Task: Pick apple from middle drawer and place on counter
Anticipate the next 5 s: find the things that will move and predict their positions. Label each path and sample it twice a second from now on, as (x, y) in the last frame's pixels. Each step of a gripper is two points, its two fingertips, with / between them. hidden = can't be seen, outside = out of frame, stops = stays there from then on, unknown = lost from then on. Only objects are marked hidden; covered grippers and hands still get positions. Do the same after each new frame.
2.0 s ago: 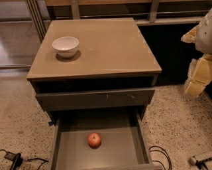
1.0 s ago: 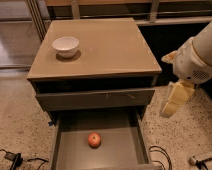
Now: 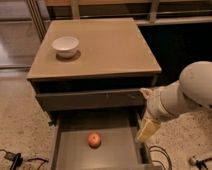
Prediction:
robot gripper: (140, 90)/(138, 141) (135, 97)/(133, 145) (130, 104)/(128, 150) (124, 111)/(122, 154) (118, 116)/(115, 156) (109, 123)/(108, 162) (108, 123)/(107, 161) (103, 124)/(100, 159) (96, 123)/(93, 154) (95, 124)/(93, 152) (93, 130)/(91, 145)

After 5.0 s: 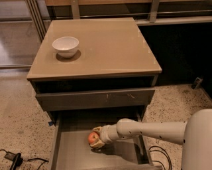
red apple: (94, 139) (94, 139) (94, 139) (95, 138) (96, 136) (103, 127) (107, 117) (109, 100) (109, 97) (111, 70) (112, 61)
robot gripper: (93, 130)/(91, 145) (93, 130)/(90, 146) (93, 130)/(90, 145) (93, 129)/(91, 145) (94, 127)/(93, 144) (100, 117)/(100, 137) (103, 106)/(103, 126) (104, 89)/(105, 110) (105, 86)/(105, 107) (106, 57)/(107, 82) (107, 47)/(108, 73)

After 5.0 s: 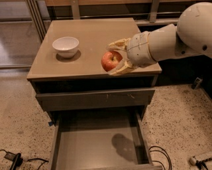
red apple: (112, 61) (110, 56) (108, 46) (107, 45) (106, 44) (104, 45) (103, 51) (102, 54) stops
robot gripper: (107, 47)/(108, 73) (104, 42)/(106, 67) (102, 34)/(106, 57) (101, 34)/(105, 55) (99, 33)/(104, 52) (98, 35)/(103, 53) (97, 41)/(102, 58) (96, 44)/(101, 61) (95, 45)/(100, 61) (96, 41)/(102, 62) (99, 32)/(110, 67)

